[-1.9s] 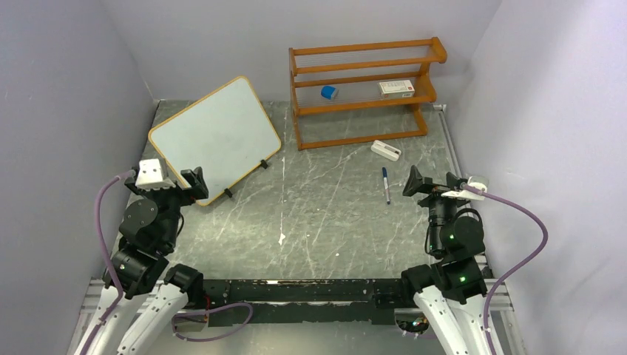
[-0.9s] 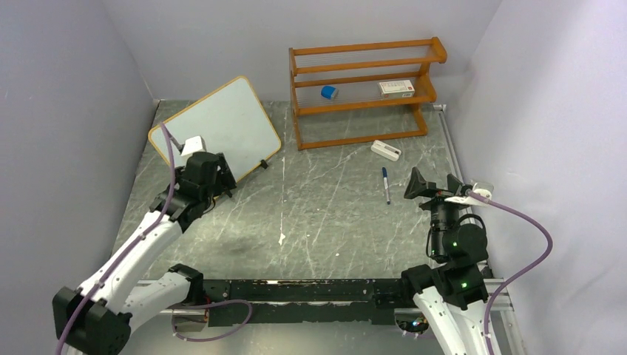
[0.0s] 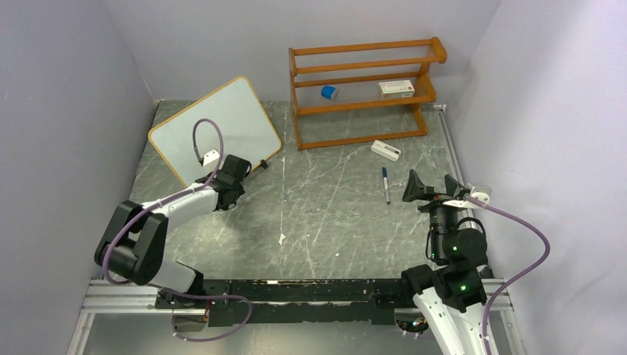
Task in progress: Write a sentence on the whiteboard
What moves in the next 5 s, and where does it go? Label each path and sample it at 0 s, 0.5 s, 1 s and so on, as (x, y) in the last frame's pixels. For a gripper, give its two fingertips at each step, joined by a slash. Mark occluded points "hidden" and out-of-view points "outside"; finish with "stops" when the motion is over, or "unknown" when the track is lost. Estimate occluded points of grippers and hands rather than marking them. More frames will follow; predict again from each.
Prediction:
yellow-framed whiteboard: (216, 140) (217, 140) (244, 152) (271, 163) (286, 171) (294, 175) stops
robot's left gripper: (222, 196)/(234, 189) (228, 192)/(230, 191) (233, 206)/(235, 205) (259, 217)/(261, 216) (278, 221)/(280, 221) (276, 229)/(289, 226) (272, 207)/(298, 205) (236, 171)/(264, 172) (213, 161)/(243, 164) stops
robot's right gripper: (413, 169)/(446, 173) (412, 169)/(446, 173) (411, 170)/(445, 173) (411, 171)/(445, 173) (411, 171)/(445, 173) (411, 171)/(444, 173) (398, 163)/(430, 167) (382, 178)/(411, 183) (384, 189)/(405, 193) (383, 189)/(392, 191) (381, 185)/(384, 185)

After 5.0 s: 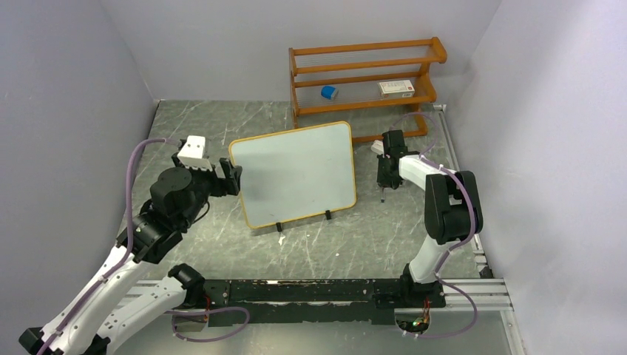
white marker pen: (382, 185) (381, 183) (371, 177) (352, 173) (325, 190) (312, 192) (309, 190) (306, 188) (303, 186) (300, 185) (300, 181)
blue marker cap: hidden hidden hidden (345, 154) (313, 174) (297, 179) (294, 176) (289, 176) (283, 177) (276, 177) (276, 174)
robot's left gripper: (211, 162)/(240, 166) (228, 163)/(255, 170) (251, 160)/(274, 168) (267, 162)/(287, 169) (280, 160)/(295, 162) (290, 168)/(301, 167) (290, 174)/(298, 172) (293, 175)/(294, 175) (279, 176)/(280, 175) (278, 174)/(278, 174) (278, 170)/(278, 169)
robot's right gripper: (382, 185)/(384, 185) (385, 187)/(387, 187) (370, 174)/(371, 174) (351, 173)/(352, 172) (324, 191)/(325, 190) (308, 193)/(309, 192) (305, 187)/(306, 186) (302, 189)/(303, 188) (313, 184)/(324, 175) (307, 187)/(316, 178) (303, 186)/(310, 179)

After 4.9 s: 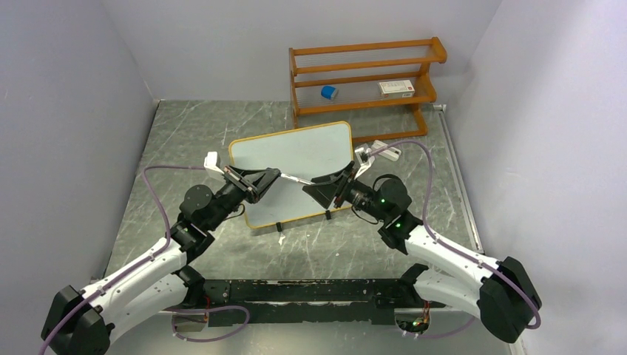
white marker pen: (300, 181) (300, 179) (300, 179) (300, 179) (300, 179) (300, 181) (302, 183) (305, 186) (324, 179) (343, 171) (351, 168)
robot's left gripper: (278, 170)/(278, 169) (278, 169)/(278, 168) (279, 169)/(279, 168) (279, 169)/(279, 168) (279, 169)/(278, 168) (278, 169)/(278, 168) (278, 172)/(278, 172) (257, 161)/(257, 160) (270, 171)/(271, 171) (300, 215)/(301, 216) (311, 246)/(312, 247)
robot's right gripper: (304, 186)/(311, 179) (301, 182)/(306, 177) (299, 179)/(302, 176) (295, 181)/(298, 178) (295, 181)/(298, 179) (296, 181)/(297, 180) (299, 186)/(300, 184) (309, 191)/(310, 190) (327, 180)/(329, 179) (346, 174)/(348, 172) (357, 173)/(360, 172)

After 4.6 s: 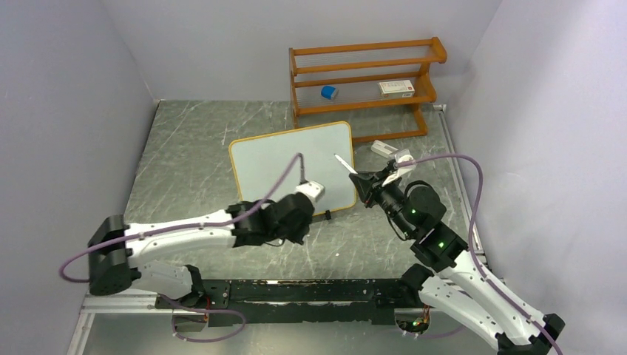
white marker pen: (349, 169) (352, 168) (356, 168) (357, 168) (356, 168) (356, 168) (351, 169) (344, 173) (341, 175) (323, 182) (295, 190)
robot's left gripper: (306, 228)/(308, 229) (308, 247)/(309, 248) (303, 253)/(305, 255) (302, 250)/(308, 257) (298, 219)/(312, 229) (259, 172)/(277, 177) (214, 148)/(229, 148) (229, 152)/(234, 152) (237, 161)/(238, 161) (241, 170)/(242, 171) (245, 172)/(246, 172)
robot's right gripper: (351, 173)/(354, 172) (358, 172)/(361, 171) (358, 172)/(361, 171) (359, 172)/(362, 171) (358, 172)/(360, 171) (357, 172)/(360, 171) (353, 174)/(356, 173) (346, 178)/(349, 177) (343, 180)/(345, 178) (334, 182)/(336, 180) (296, 191)/(298, 189)

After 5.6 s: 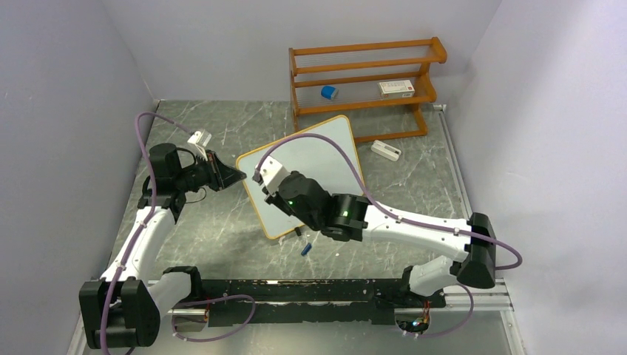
robot's right gripper: (275, 189)/(277, 186) (266, 189)/(269, 187) (262, 187)/(264, 184) (260, 187)/(262, 184) (259, 185)/(262, 183) (261, 186)/(263, 183) (264, 190)/(266, 188) (266, 195)/(269, 192) (268, 196)/(270, 193) (267, 195)/(269, 192) (267, 191)/(269, 188)

